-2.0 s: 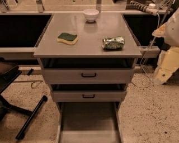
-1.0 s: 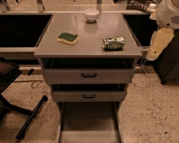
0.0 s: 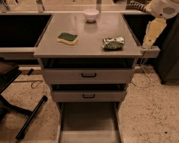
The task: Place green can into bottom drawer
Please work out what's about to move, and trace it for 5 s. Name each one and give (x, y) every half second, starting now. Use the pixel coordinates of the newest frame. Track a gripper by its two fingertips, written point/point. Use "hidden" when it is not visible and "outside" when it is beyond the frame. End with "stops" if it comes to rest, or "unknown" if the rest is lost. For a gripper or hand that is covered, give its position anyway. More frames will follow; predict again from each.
green can: (114, 43) (114, 43) (114, 43) (114, 43) (114, 43) (114, 43) (114, 43) (114, 43) (113, 44) (113, 45) (111, 48)
robot gripper: (146, 47)/(144, 9) (134, 43)/(131, 8) (125, 42)/(122, 9) (120, 43)/(118, 12) (120, 46)/(118, 16) (119, 49)/(118, 21) (118, 51)/(117, 26) (117, 52)/(116, 30) (116, 51)/(116, 34) (115, 50)/(115, 37) (114, 53)/(113, 41)

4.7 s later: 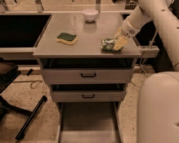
green can: (112, 45) (110, 49) (109, 52) (112, 53) (113, 54) (113, 57) (108, 70) (103, 84) (101, 88) (93, 106) (91, 112)
robot gripper: (115, 49)/(114, 38) (113, 54)/(113, 42) (113, 57)/(112, 45) (115, 59)/(114, 46) (117, 60)/(116, 45) (116, 63)/(116, 48) (111, 77)/(111, 62) (105, 90)/(105, 76) (103, 95)/(103, 81) (94, 113)/(96, 100) (92, 118)/(93, 106)

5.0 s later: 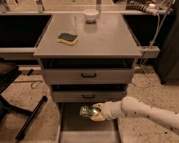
green can: (91, 112) (94, 121) (97, 128) (96, 123) (94, 119) (94, 121) (93, 123) (93, 124) stops
robot gripper: (92, 118)/(93, 106) (94, 127)/(97, 116) (97, 134)/(101, 123) (96, 129)/(100, 119) (94, 125)/(98, 115) (94, 127)/(98, 117) (93, 128)/(97, 119) (93, 129)/(97, 120) stops

